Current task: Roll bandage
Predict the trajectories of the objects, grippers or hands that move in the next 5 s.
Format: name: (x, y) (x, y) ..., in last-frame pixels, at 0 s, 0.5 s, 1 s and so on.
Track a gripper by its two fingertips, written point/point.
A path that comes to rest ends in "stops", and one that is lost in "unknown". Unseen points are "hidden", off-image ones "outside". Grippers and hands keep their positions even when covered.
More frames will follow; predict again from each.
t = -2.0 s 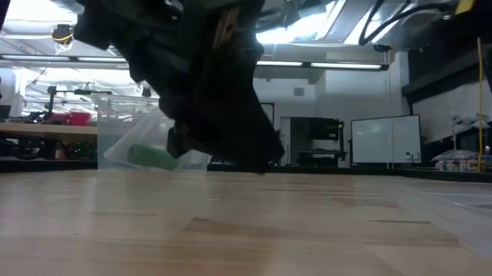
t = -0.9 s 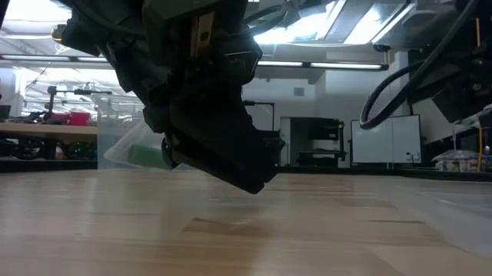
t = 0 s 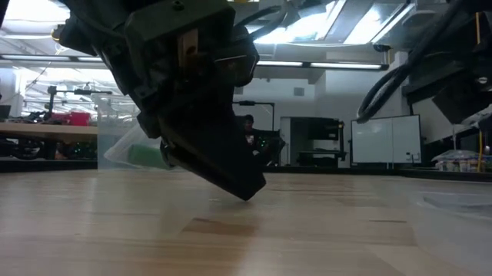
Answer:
clear plastic lid with black handle: (483, 221) (477, 166) (467, 150) (454, 133) (431, 114) (421, 107) (389, 123) (430, 192) stops
robot's left gripper: (252, 196)/(260, 190) (254, 196)/(261, 192) (261, 190)/(266, 189) (266, 178)/(269, 178) (283, 155)/(282, 153) (295, 98)/(293, 93) (284, 69)/(281, 63) (312, 66)/(310, 60) (322, 81)/(321, 76) (313, 95)/(313, 92) (204, 101)/(204, 100)
robot's right gripper: outside outside outside outside (482, 3)/(482, 3) (435, 3)/(435, 3) (403, 17)/(403, 17) (398, 16)/(398, 16) (484, 62)/(479, 60) outside outside

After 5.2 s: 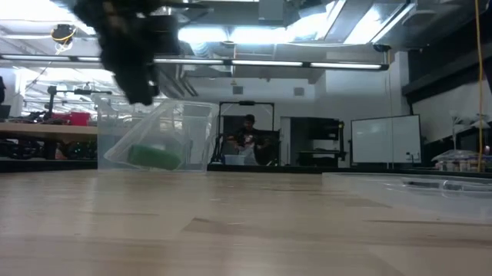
clear plastic lid with black handle: (430, 192) (430, 192) (430, 192) (430, 192) (432, 192) (434, 192) (437, 192) (438, 192) (437, 182) (431, 133) (411, 88)
robot's left gripper: (154, 105)/(154, 105) (148, 76)/(148, 75) (171, 88)/(171, 79) (171, 95)/(171, 77) stops

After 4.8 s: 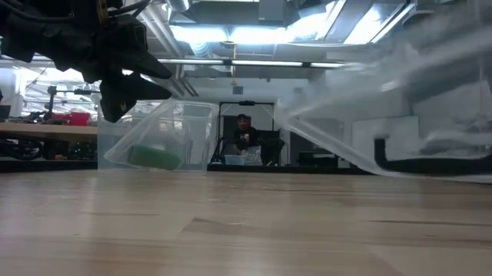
clear plastic lid with black handle: (420, 111) (398, 54) (397, 19) (409, 8) (412, 6) (414, 7) (415, 10) (415, 12) (415, 13) stops
robot's left gripper: (170, 96)/(170, 79) (172, 91)/(172, 74) (187, 49)/(186, 26) (226, 48)/(227, 24) (297, 38)/(299, 11) (333, 22)/outside (365, 0)/outside outside outside outside outside
robot's right gripper: outside outside (462, 74)/(462, 74) (447, 39)/(447, 39) (461, 16)/(461, 16) (461, 17)/(461, 17) (464, 31)/(464, 31) (457, 36)/(457, 36) (456, 38)/(456, 38) (454, 39)/(454, 39) (453, 26)/(452, 36)

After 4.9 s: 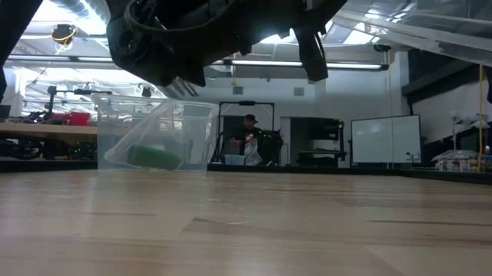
clear plastic lid with black handle: (419, 13) hidden hidden hidden hidden (372, 7) (289, 12) (207, 17) (161, 28) (151, 33) (151, 33)
robot's left gripper: outside outside outside outside outside outside outside (182, 16)/(183, 15) (151, 25)/(152, 24) (144, 31)/(145, 29) (144, 29)/(146, 27)
robot's right gripper: (452, 34)/(451, 40) outside/(458, 1) outside outside outside outside outside outside (412, 4)/(412, 10) (421, 3)/(419, 10) (348, 40)/(351, 49)

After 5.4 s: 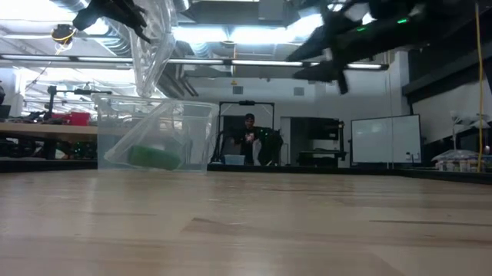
clear plastic lid with black handle: (152, 34) (152, 34) (151, 35) (151, 34) (156, 25) (156, 13) (151, 8) (147, 5) (118, 13) (107, 9) (105, 25)
clear plastic bin: (155, 133) (155, 133) (155, 133) (155, 133) (152, 113) (151, 90) (156, 97) (164, 120) (164, 124) stops
zip bag with green bandage roll: (151, 143) (150, 143) (150, 143) (150, 143) (154, 126) (173, 116) (190, 125) (199, 140) stops
robot's left gripper: (145, 28)/(146, 27) (144, 29)/(145, 27) (140, 32)/(141, 31) (141, 30)/(142, 28) (153, 16)/(154, 15) (147, 6)/(147, 4) (146, 3)/(147, 1) outside (109, 2)/outside outside (80, 9)/(82, 7)
robot's right gripper: (292, 52)/(298, 68) (226, 78)/(235, 92) (209, 86)/(219, 99) (209, 101)/(220, 113) (207, 114)/(210, 118) (213, 112)/(216, 116) (217, 92)/(221, 99) (227, 100)/(231, 107) (228, 96)/(232, 103) (243, 76)/(246, 82) (251, 91)/(255, 97)

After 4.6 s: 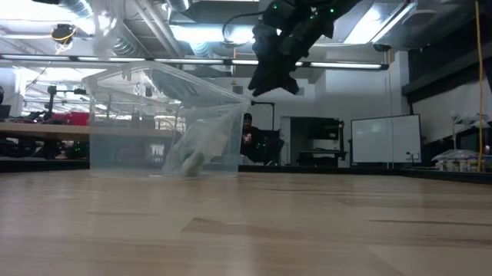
clear plastic lid with black handle: (106, 8) (104, 29) (112, 44) (134, 50) (148, 55) (155, 58) (156, 59) stops
clear plastic bin: (164, 124) (164, 124) (161, 124) (154, 125) (151, 125) (155, 126) (161, 127) (162, 128) (165, 129) stops
zip bag with green bandage roll: (200, 143) (200, 143) (196, 144) (187, 144) (183, 145) (185, 145) (192, 146) (193, 146) stops
robot's left gripper: outside (85, 14)/(86, 12) (115, 42)/(116, 41) (138, 36)/(139, 34) (146, 49)/(147, 47) (150, 50)/(151, 49) (153, 53)/(155, 51) (155, 51)/(156, 49) (156, 55)/(157, 54) stops
robot's right gripper: (247, 79)/(250, 86) (250, 94)/(255, 99) (245, 108)/(250, 112) (224, 109)/(229, 113) (217, 103)/(222, 109) (225, 87)/(230, 92) (236, 68)/(241, 74) (238, 55)/(242, 61) (234, 48)/(238, 55) (240, 58)/(245, 63) (237, 86)/(241, 89)

